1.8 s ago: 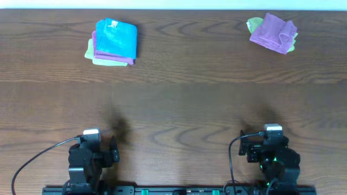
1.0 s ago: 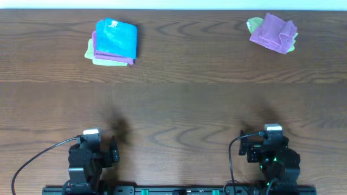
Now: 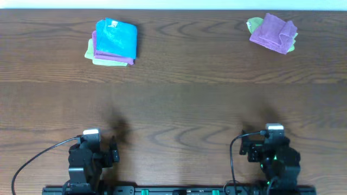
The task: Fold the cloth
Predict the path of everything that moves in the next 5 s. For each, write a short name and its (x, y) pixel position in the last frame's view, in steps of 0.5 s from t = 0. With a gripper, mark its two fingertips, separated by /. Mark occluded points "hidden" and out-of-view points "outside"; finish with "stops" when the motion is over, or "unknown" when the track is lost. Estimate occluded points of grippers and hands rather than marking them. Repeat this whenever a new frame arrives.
purple cloth with white tag: (274, 34) (274, 34) (274, 34) (274, 34) (274, 34) (273, 34) (273, 34) (267, 39) (239, 81) (231, 131) (220, 122)
robot's right gripper: (243, 131)/(271, 131) (270, 86)/(301, 95) (285, 41)/(313, 51) (280, 25)/(306, 32) (271, 29)/(292, 35) (272, 37)/(282, 40) (280, 36)/(280, 36) (274, 34)/(274, 34) (239, 73)/(239, 73) (243, 141)/(243, 141) (230, 123)/(230, 123)

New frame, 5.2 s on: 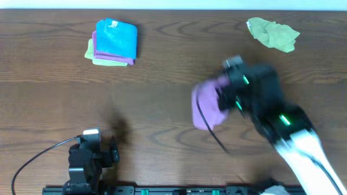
purple cloth with white tag: (211, 102) (199, 78) (199, 78) (199, 78) (199, 78) (199, 78) (199, 78) (199, 78) (196, 78) stops
robot's left gripper: (88, 138)/(114, 137) (88, 138)/(114, 137) (99, 136)/(123, 136) (114, 106)/(137, 105) (156, 103)/(174, 96) (179, 115)/(199, 112) (175, 112)/(196, 109) (146, 103)/(166, 96) (133, 102)/(152, 94) (130, 102)/(150, 94) (129, 101)/(149, 94)
robot's right gripper: (211, 81)/(215, 80) (194, 77)/(220, 72) (211, 81)/(237, 81) (212, 93)/(234, 98) (223, 95)/(242, 104) (224, 97)/(242, 105) (209, 98)/(224, 100) (193, 99)/(208, 97) (187, 102)/(201, 102) (181, 106)/(194, 105) (177, 106)/(190, 105)

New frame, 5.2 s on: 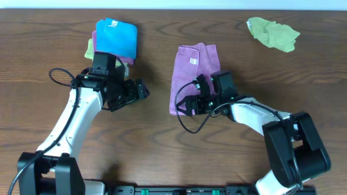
purple cloth with white tag: (195, 80) (193, 80) (192, 80) (191, 81) (188, 83) stops
robot's left gripper: (129, 101)/(149, 94) (129, 101)/(149, 94) (129, 101)/(149, 94) (123, 100)/(143, 92) (110, 100)/(128, 89) (110, 100)/(128, 90) (115, 107)/(133, 96) (138, 107)/(156, 100) (146, 113)/(165, 106) (150, 112)/(159, 108) (153, 109)/(157, 107)
robot's right gripper: (176, 107)/(188, 106) (176, 108)/(185, 107) (179, 106)/(179, 106) (167, 100)/(167, 100) (151, 101)/(154, 100) (144, 102)/(153, 100) (182, 95)/(193, 94) (199, 101)/(209, 100) (207, 103)/(218, 104) (209, 112)/(219, 113) (209, 116)/(219, 117)

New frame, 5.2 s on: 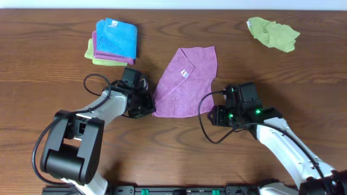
purple cloth with white tag: (187, 84) (187, 85) (187, 85) (186, 86) (186, 86) (186, 85) (180, 82) (147, 70) (155, 74) (152, 76) (150, 76)
robot's left gripper: (156, 110)/(156, 109) (157, 111)/(157, 111) (157, 112)/(158, 112) (152, 109)/(153, 109) (153, 109)/(153, 109) (155, 109)/(156, 109) (156, 71)/(156, 71) (151, 50)/(152, 50) (150, 52)/(150, 51) (148, 55)/(149, 55) (146, 56)/(146, 56)
robot's right gripper: (208, 115)/(218, 117) (206, 112)/(217, 113) (204, 107)/(214, 109) (205, 106)/(216, 108) (202, 103)/(209, 105) (205, 103)/(205, 103) (210, 82)/(210, 82) (223, 66)/(224, 66) (200, 73)/(213, 76) (189, 71)/(196, 80) (187, 82)/(190, 93)

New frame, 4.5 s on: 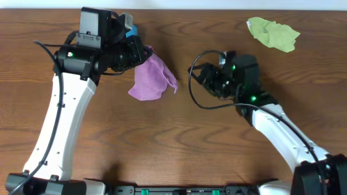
purple cloth with white tag: (152, 76) (150, 76) (149, 77) (149, 79) (148, 80) (148, 81) (147, 81) (147, 81) (153, 78) (171, 68) (184, 50)
robot's left gripper: (148, 55)/(149, 55) (146, 56)/(146, 56) (145, 57)/(146, 57) (145, 59)/(146, 58) (146, 62)/(146, 61) (147, 62)/(147, 62) (147, 62)/(147, 62) (147, 63)/(147, 63) (146, 64)/(147, 64) (143, 60)/(143, 60) (153, 38)/(154, 38)
robot's right gripper: (189, 71)/(196, 80) (187, 82)/(190, 93) (172, 84)/(173, 96) (170, 84)/(171, 96) (171, 80)/(171, 93) (167, 80)/(166, 93) (162, 85)/(161, 99) (158, 82)/(158, 90) (172, 69)/(172, 69) (198, 52)/(198, 52) (218, 33)/(218, 33)

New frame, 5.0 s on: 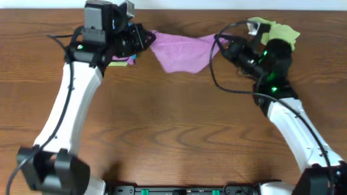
purple cloth with white tag: (184, 50) (185, 46) (185, 63) (185, 80) (188, 95) (187, 102) (185, 105) (183, 109) stops
robot's left gripper: (153, 38)/(154, 38) (155, 42)/(155, 42) (149, 67)/(149, 67) (151, 97)/(152, 97) (150, 118)/(151, 118) (147, 131)/(147, 130) (137, 129)/(142, 128) (132, 126)/(145, 124) (127, 115)/(141, 112) (118, 111)/(133, 106) (117, 111)/(132, 106)
robot's right gripper: (218, 33)/(218, 33) (218, 31)/(218, 31) (211, 60)/(211, 60) (212, 84)/(212, 84) (212, 112)/(212, 112) (216, 118)/(216, 118) (217, 109)/(230, 111) (200, 91)/(209, 91) (180, 93)/(188, 94) (178, 81)/(186, 83) (178, 87)/(185, 89)

